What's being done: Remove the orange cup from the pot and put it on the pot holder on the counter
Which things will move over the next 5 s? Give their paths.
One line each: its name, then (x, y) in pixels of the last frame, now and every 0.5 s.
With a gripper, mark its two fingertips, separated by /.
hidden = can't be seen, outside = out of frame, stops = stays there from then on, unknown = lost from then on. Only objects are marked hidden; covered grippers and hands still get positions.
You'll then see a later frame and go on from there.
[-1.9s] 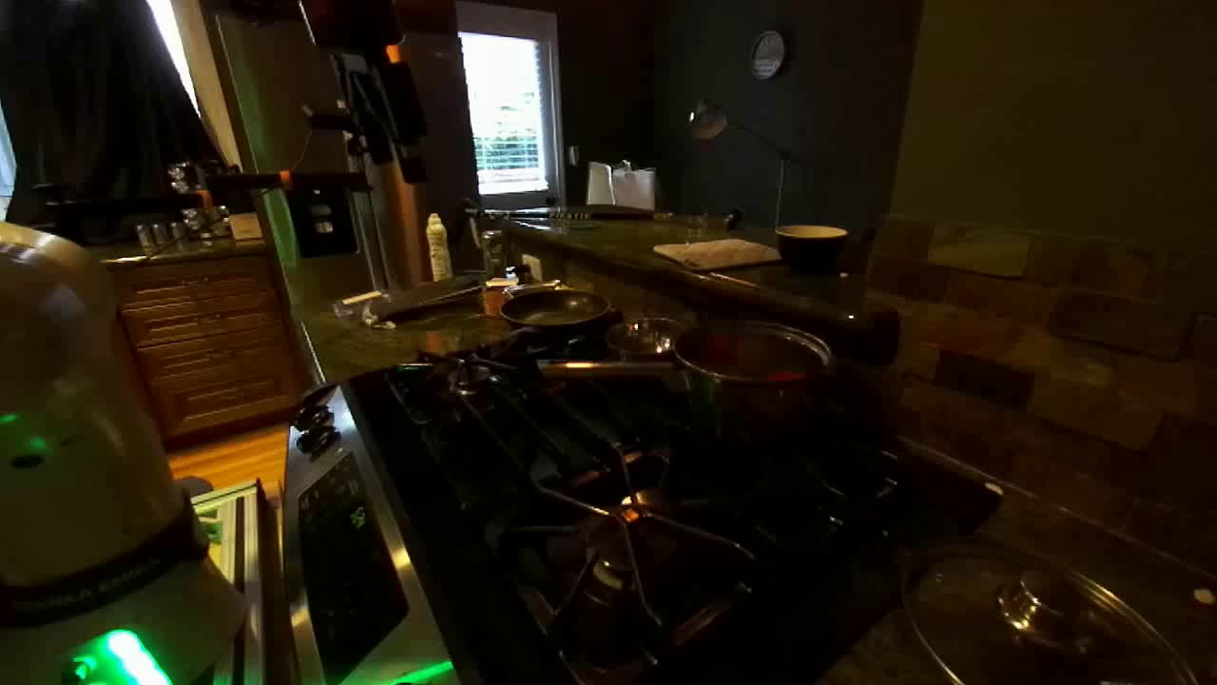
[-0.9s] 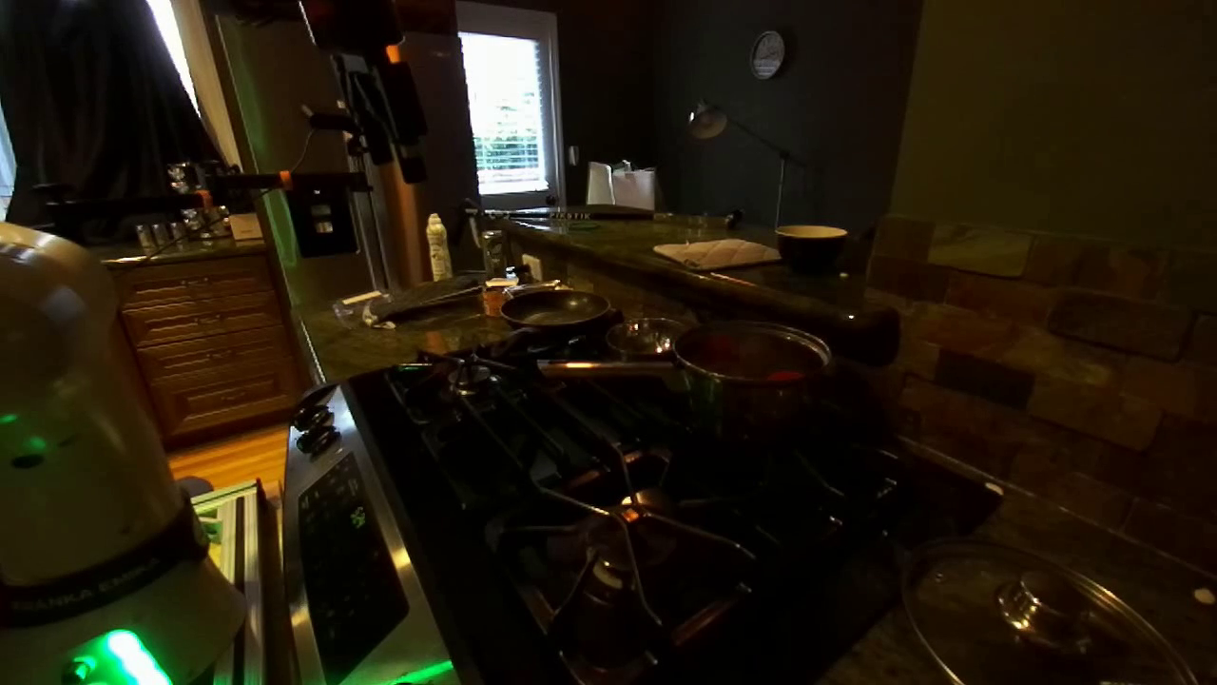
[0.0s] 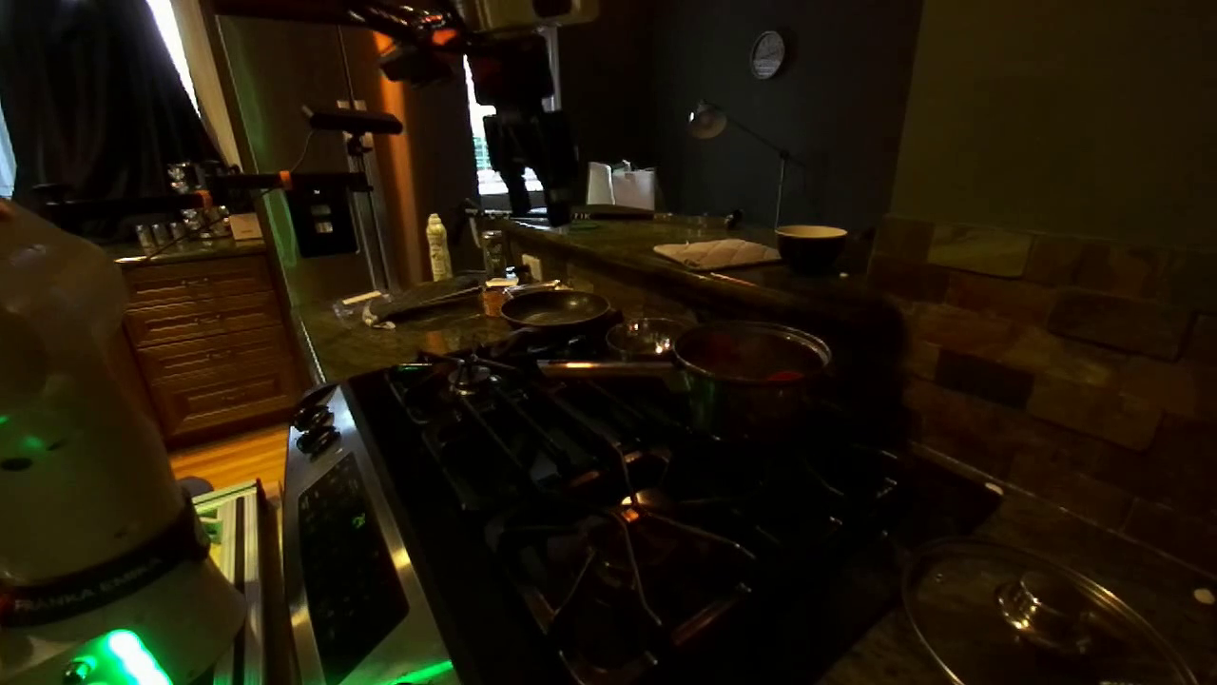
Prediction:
gripper: (563, 226)/(525, 216) (670, 257)/(624, 247) (747, 299)/(697, 287) (757, 351)/(711, 331) (765, 381)/(725, 356) (762, 406)/(736, 384) (758, 419)/(746, 406) (754, 415)/(750, 410) (752, 370)/(751, 370) (744, 364)/(740, 361) (751, 375)/(729, 357)

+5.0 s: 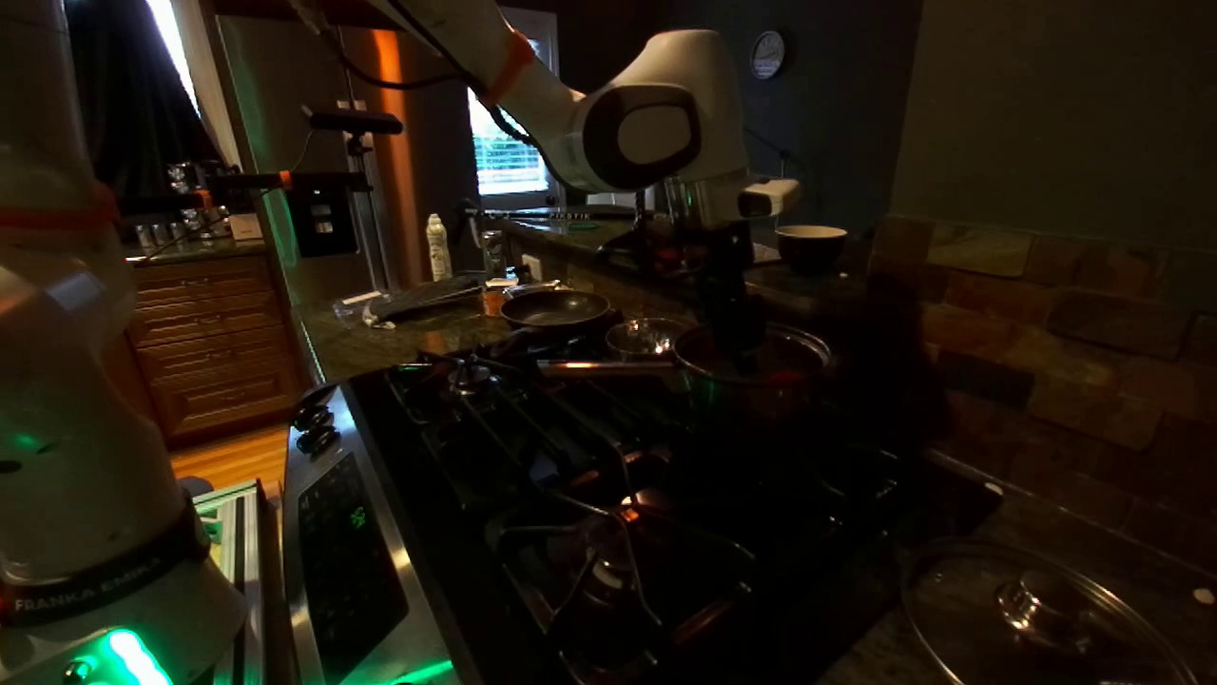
gripper: (751, 375)/(729, 357) (752, 379)/(724, 356) (752, 379)/(724, 356) (752, 379)/(724, 356) (752, 379)/(724, 356) (753, 378)/(725, 355) (776, 376)/(735, 357) (790, 395)/(744, 380) (797, 414)/(767, 405) (801, 421)/(777, 414) (784, 419)/(774, 415)

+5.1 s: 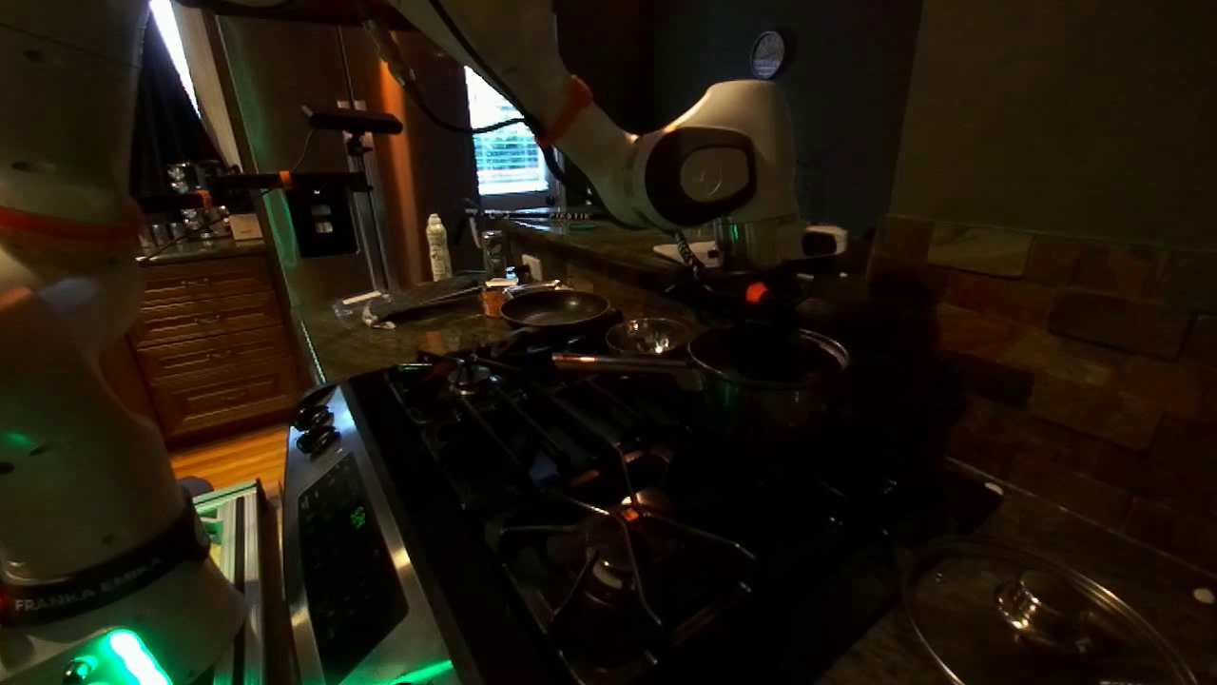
orange cup: hidden (777, 344) (759, 278) (722, 251) (701, 232) (675, 194) (645, 182) (641, 193) (659, 212) (677, 231) (683, 238)
gripper: (781, 416)/(771, 412) (756, 355)/(748, 351) (737, 289)/(729, 287) (701, 261)/(692, 260) (703, 259)/(694, 258) (677, 201)/(667, 200) (645, 186)/(636, 186) (652, 205)/(643, 207) (684, 228)/(676, 231) (697, 239)/(690, 242) (713, 226)/(688, 238)

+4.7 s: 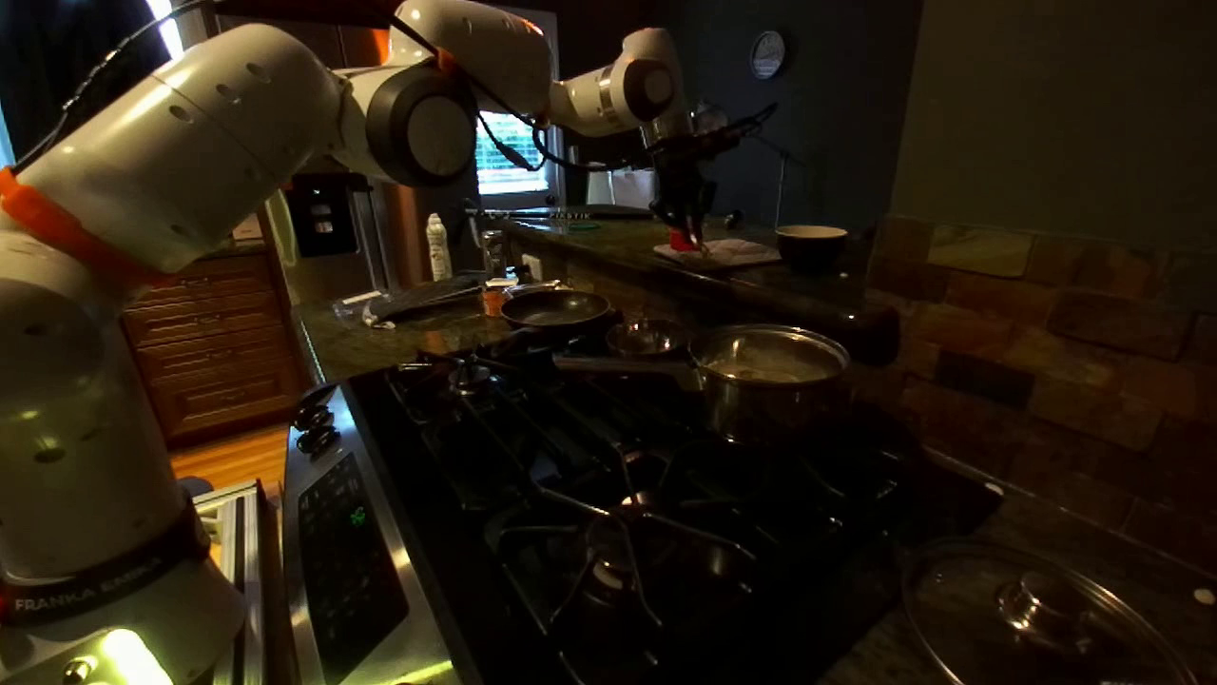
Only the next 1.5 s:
gripper: (701, 240)/(691, 244) (715, 215)/(682, 229) (684, 164)/(633, 164) (662, 116)/(606, 107)

